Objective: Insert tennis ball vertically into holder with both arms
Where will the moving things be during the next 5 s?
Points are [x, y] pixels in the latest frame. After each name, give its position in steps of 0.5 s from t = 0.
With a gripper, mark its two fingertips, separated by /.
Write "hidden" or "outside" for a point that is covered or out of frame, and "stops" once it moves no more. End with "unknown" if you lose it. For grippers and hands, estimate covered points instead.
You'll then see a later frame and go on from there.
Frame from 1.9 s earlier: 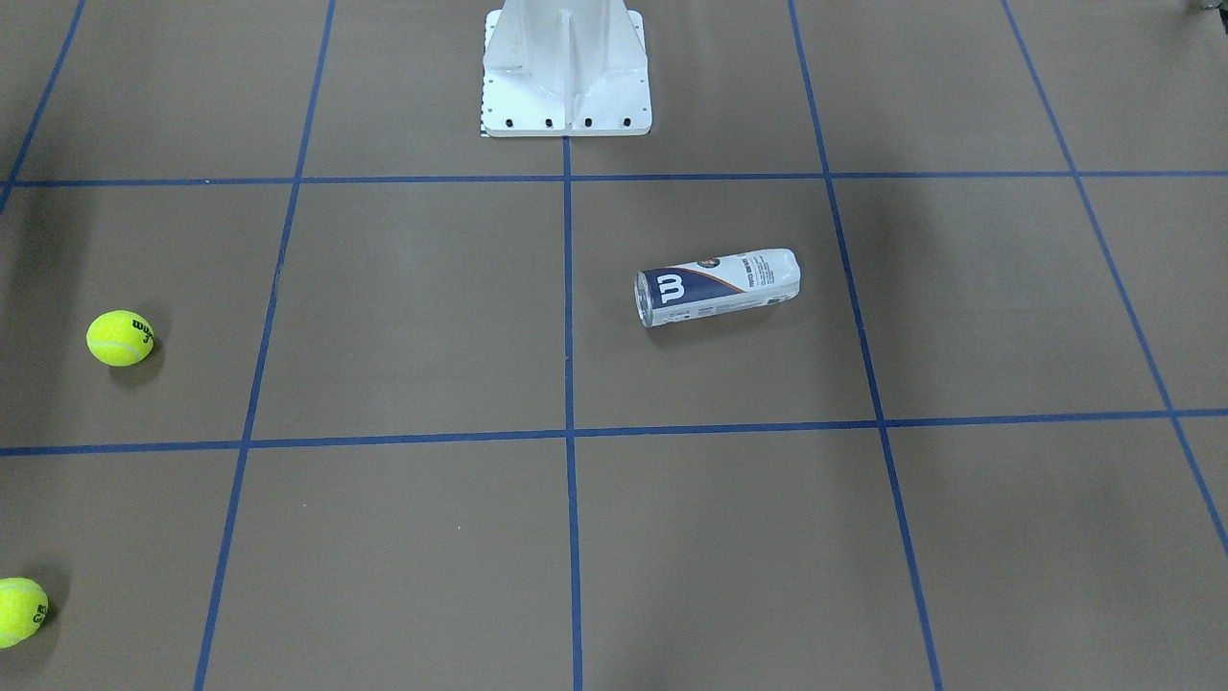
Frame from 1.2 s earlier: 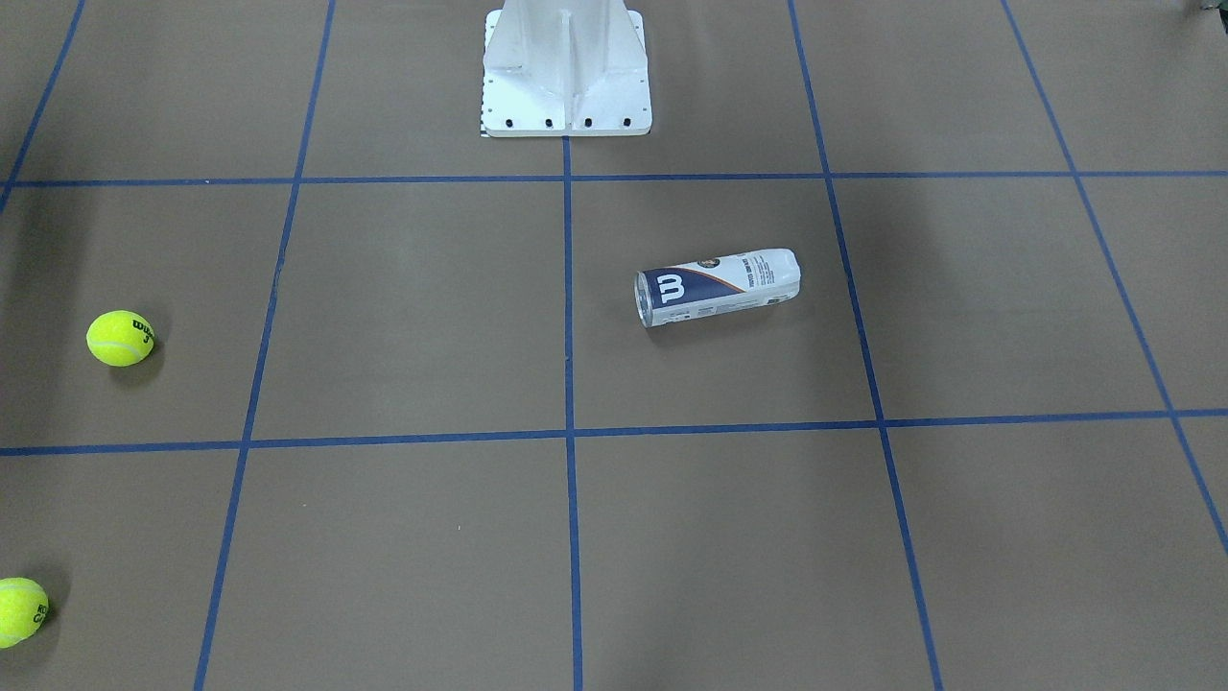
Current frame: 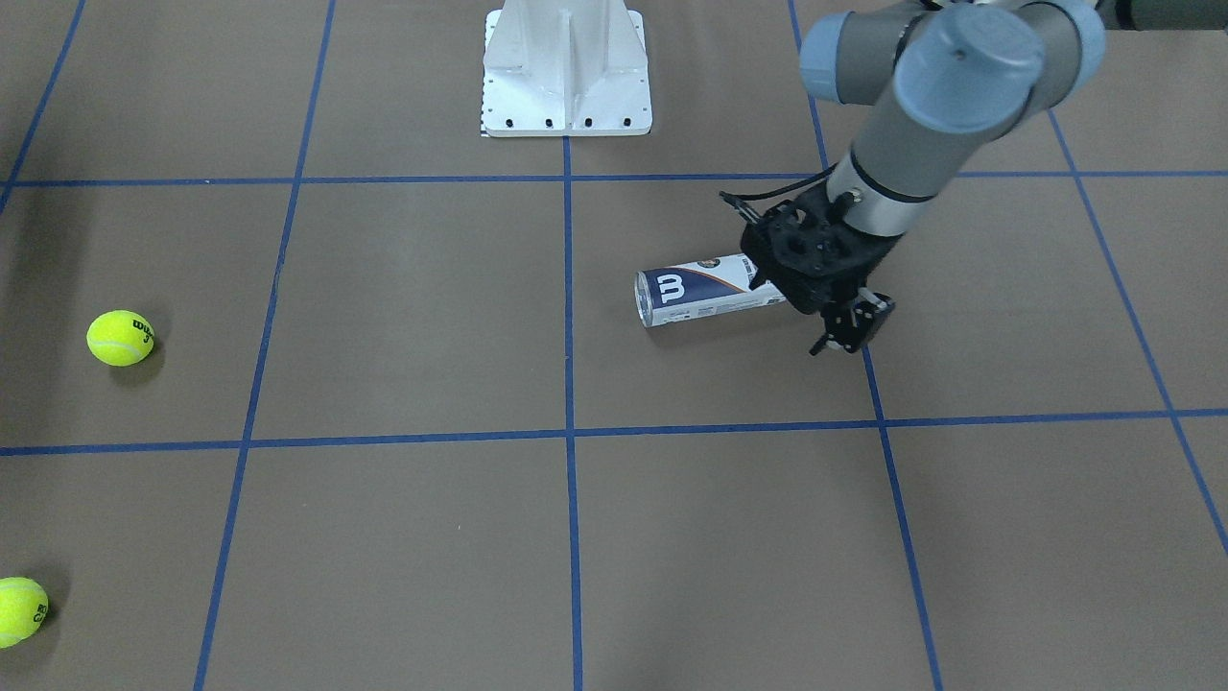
white and blue tennis ball can: [718, 286] [718, 286] [718, 286] [718, 286] [718, 286] [718, 286] [718, 287] [718, 288] [717, 289] [693, 271] [672, 259]
robot's left gripper: [814, 347]/[758, 287] [715, 312]/[683, 253] [679, 303]/[659, 249] [667, 309]/[648, 257] [654, 314]/[637, 262] [652, 317]/[636, 266] [651, 330]/[636, 279] [655, 331]/[639, 280] [653, 328]/[639, 283] [638, 311]/[623, 268] [615, 284]/[580, 240]

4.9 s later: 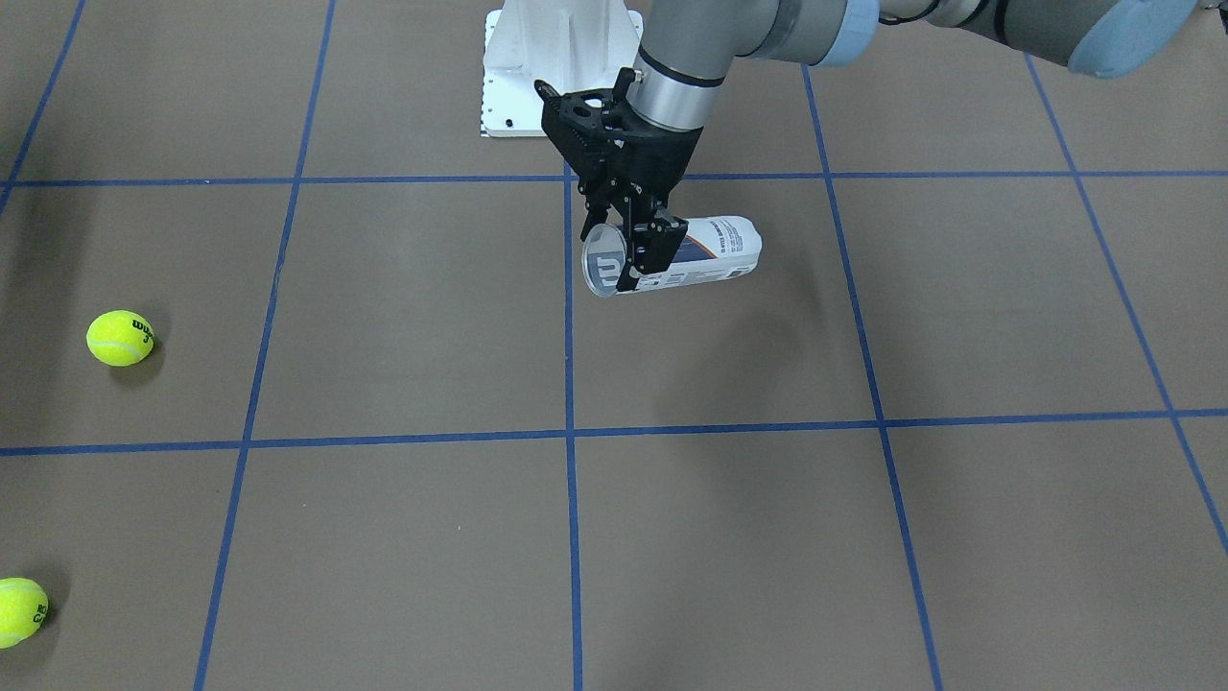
white and blue tennis ball can: [672, 255] [672, 283] [672, 311] [672, 325] stops
robot's left gripper: [622, 286]/[590, 242] [604, 274]/[542, 225] [702, 321]/[638, 271] [714, 322]/[655, 279] [700, 329]/[645, 289] [709, 328]/[642, 280] [704, 309]/[636, 258] [756, 283]/[676, 231] [912, 324]/[821, 285] [1007, 366]/[920, 333] [998, 359]/[919, 330]
robot's right gripper: outside outside outside outside outside outside outside outside outside outside [62, 308]/outside

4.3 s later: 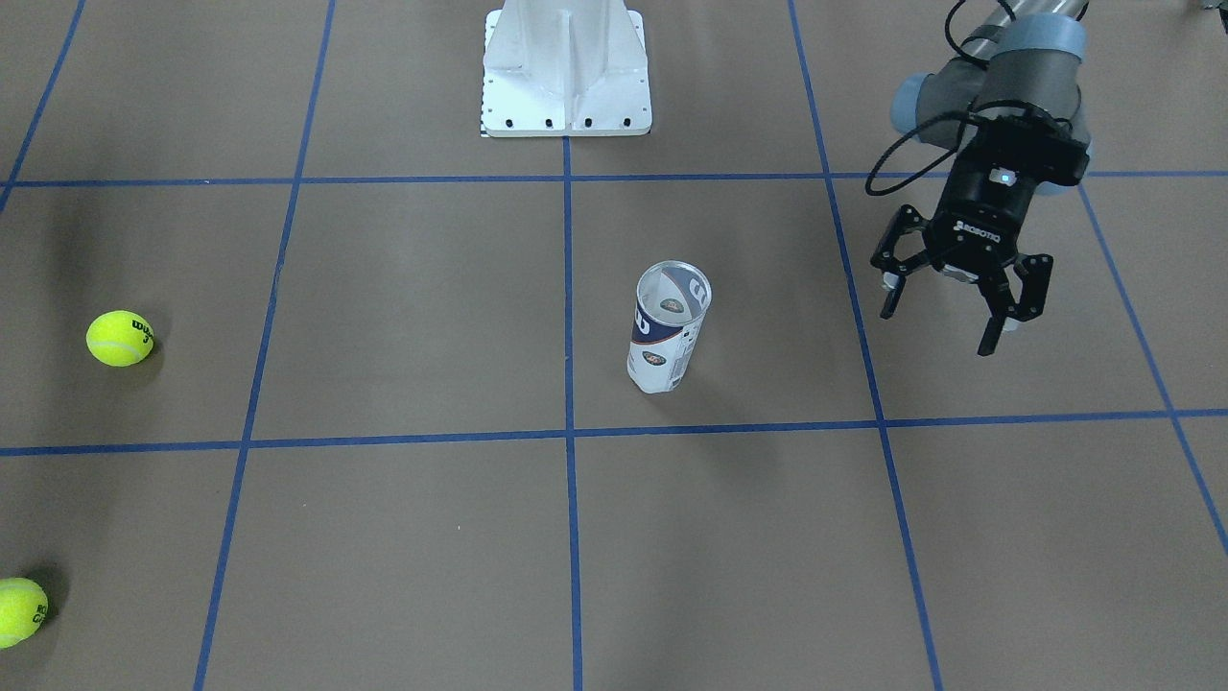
yellow tennis ball: [119, 338] [119, 338] [119, 338] [119, 338] [119, 338] [121, 336] [123, 335] [123, 335] [113, 339] [142, 330] [181, 322]
robot's left gripper: [982, 353]/[891, 319] [1002, 360]/[920, 329] [998, 360]/[920, 332] [1002, 363]/[924, 337] [1004, 365]/[926, 339] [1004, 364]/[926, 339] [1004, 366]/[927, 340] [1001, 366]/[923, 340] [898, 350]/[831, 320] [789, 315]/[725, 279] [741, 298]/[679, 266]
robot's right gripper: outside [30, 310]/outside [99, 305]/[20, 311] [137, 314]/[60, 322] [154, 325]/[77, 333] [156, 331]/[80, 340] [153, 334]/[92, 341] [148, 329]/[93, 338] [140, 334]/[83, 344] [165, 325]/[108, 337] [211, 319]/[154, 330]

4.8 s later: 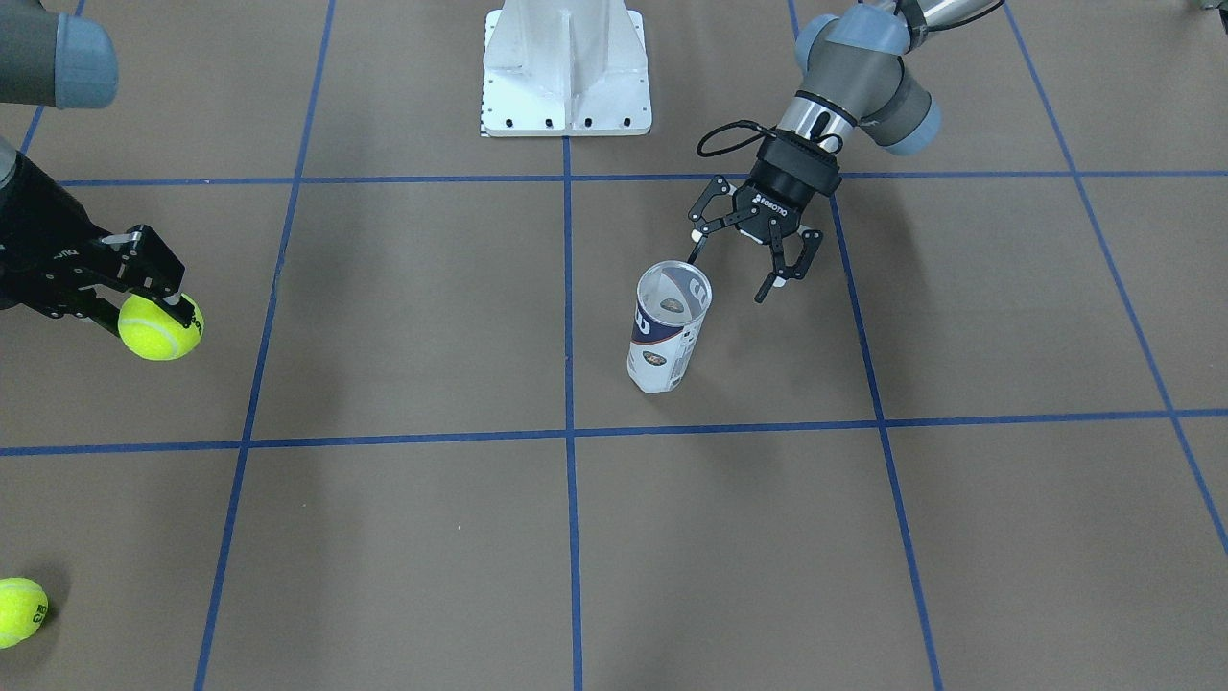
yellow tennis ball: [159, 324] [214, 318] [269, 312] [294, 308] [311, 304] [325, 300] [335, 296] [356, 288] [419, 274] [521, 259] [587, 261]
robot's left gripper: [754, 301]/[692, 266] [719, 305]/[657, 276] [696, 323]/[634, 298] [694, 329]/[630, 306] [693, 339]/[629, 316] [697, 360]/[631, 339] [704, 369]/[637, 349] [694, 370]/[628, 350] [685, 372]/[628, 354] stops
robot's right gripper: [188, 320]/[131, 332] [264, 314]/[208, 324] [304, 309]/[249, 319] [319, 306]/[263, 317] [345, 299]/[290, 311] [352, 297]/[296, 309] [363, 292]/[307, 305] [382, 285]/[326, 299] [439, 271]/[383, 286] [558, 252]/[501, 268] [652, 258]/[591, 273]

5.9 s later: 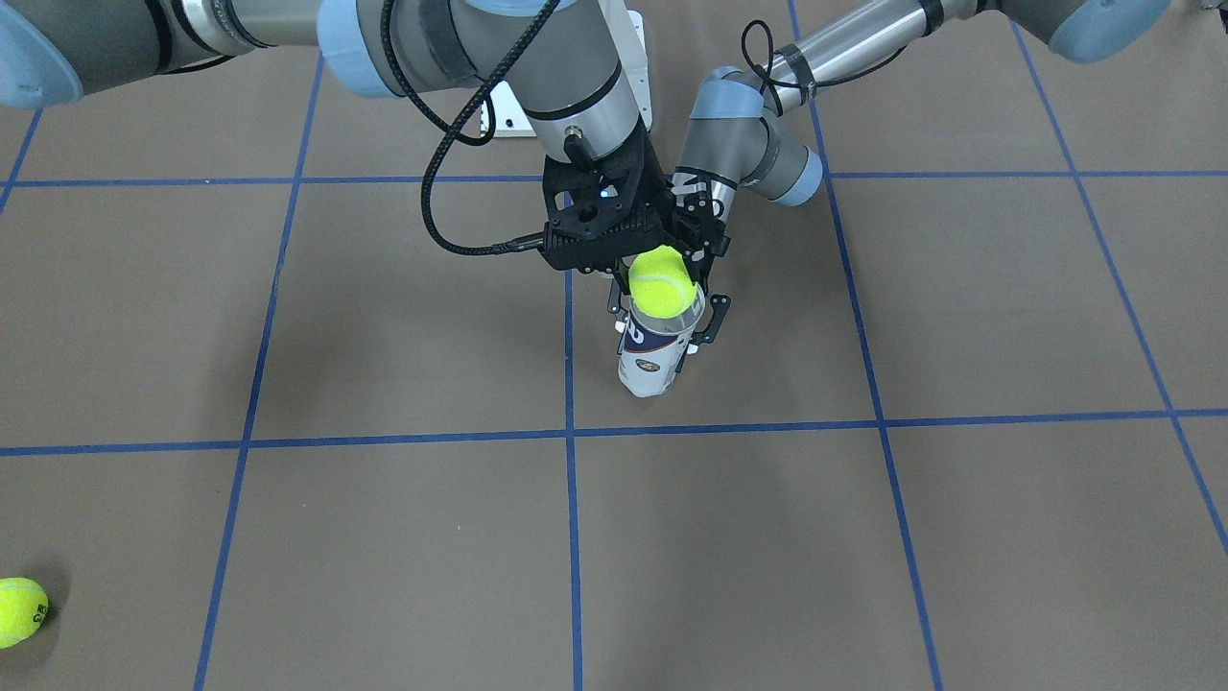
yellow tennis ball: [664, 282] [662, 304] [659, 326] [656, 343] [652, 356] [649, 369] stops
robot's right gripper: [693, 282]/[634, 294] [707, 273]/[624, 290] [702, 277]/[614, 294] [526, 379]/[433, 399] [288, 441]/[188, 470] [111, 512]/[1, 549] [38, 571]/outside [12, 580]/outside [19, 587]/outside [46, 591]/outside [44, 592]/outside

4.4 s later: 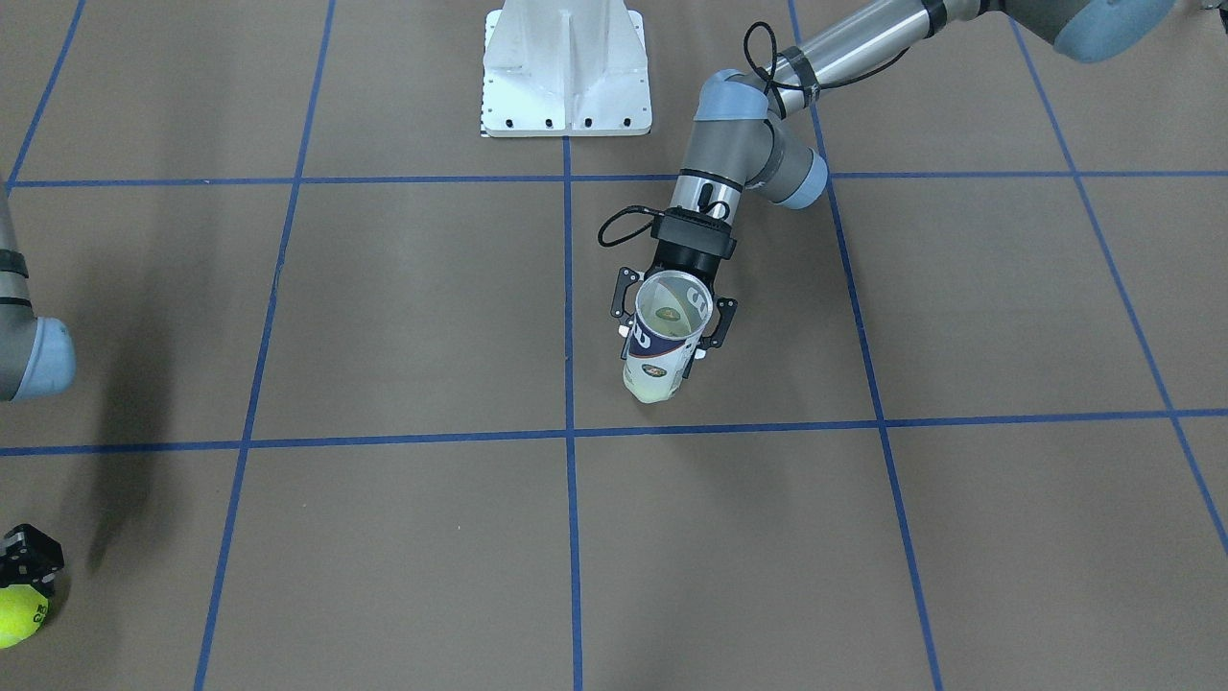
yellow tennis ball: [12, 612] [10, 614] [58, 595] [135, 565] [303, 479] [509, 368] [665, 289] [664, 312] [662, 334] stops
robot's left gripper: [680, 376]/[626, 359] [680, 376]/[626, 359] [679, 376]/[625, 359] [681, 377]/[627, 360] [680, 376]/[626, 359] [679, 375]/[625, 359] [678, 375]/[625, 358] [678, 375]/[625, 358] [680, 374]/[624, 357] [686, 371]/[618, 350] [691, 345]/[623, 321]
robot's right gripper: [44, 592]/outside [46, 590]/outside [30, 616]/outside [104, 591]/[25, 618] [462, 414]/[397, 424] [663, 292]/[597, 302] [705, 285]/[643, 294] [710, 289]/[647, 297] [722, 282]/[634, 292] stops

